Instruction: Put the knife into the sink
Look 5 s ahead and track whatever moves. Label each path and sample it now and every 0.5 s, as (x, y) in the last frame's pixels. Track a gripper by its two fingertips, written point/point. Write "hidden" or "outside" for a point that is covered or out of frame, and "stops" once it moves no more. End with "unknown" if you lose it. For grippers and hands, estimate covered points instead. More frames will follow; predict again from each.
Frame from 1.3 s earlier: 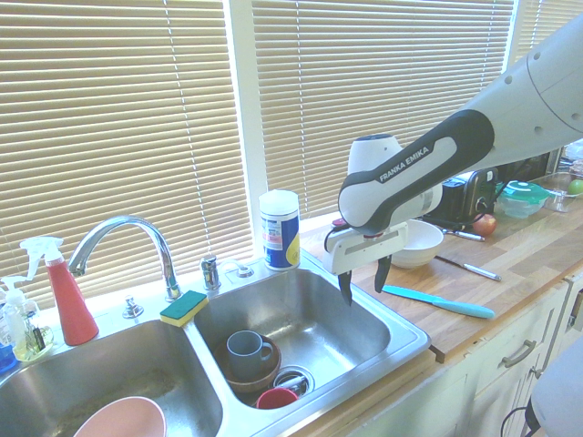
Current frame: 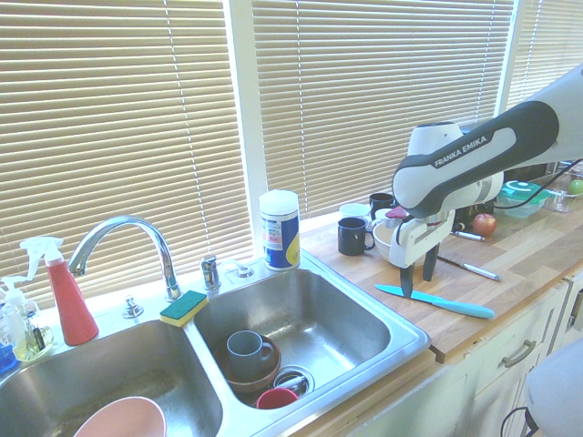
blue knife: (437, 301) (437, 301) (437, 301) (437, 301) (437, 301) (435, 303) (433, 303) (431, 301) (429, 285) (426, 265) (407, 252)
robot gripper: (407, 298)/(427, 280) (439, 305)/(451, 285) (450, 314)/(460, 294) (449, 320)/(458, 300) (443, 320)/(452, 300) (440, 317)/(446, 304) (439, 313)/(444, 305) (437, 309)/(442, 302) (434, 291)/(441, 283) (428, 271)/(436, 261) (406, 259)/(416, 249)

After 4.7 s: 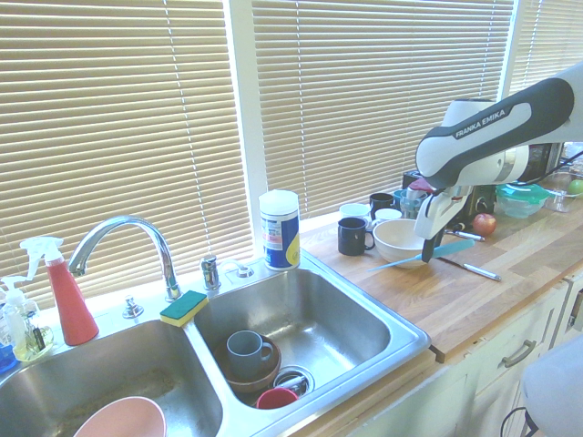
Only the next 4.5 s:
blue knife: (424, 256) (392, 248) (328, 272) (308, 303) (301, 333) (304, 347) (306, 362) (307, 371) (304, 369) (302, 368)
robot gripper: (424, 262)/(434, 252) (389, 255)/(400, 245) (323, 280)/(336, 270) (304, 310)/(316, 300) (297, 340)/(309, 330) (299, 352)/(310, 344) (300, 364)/(310, 358) (299, 369)/(311, 364) (290, 360)/(311, 352) (285, 355)/(312, 346)

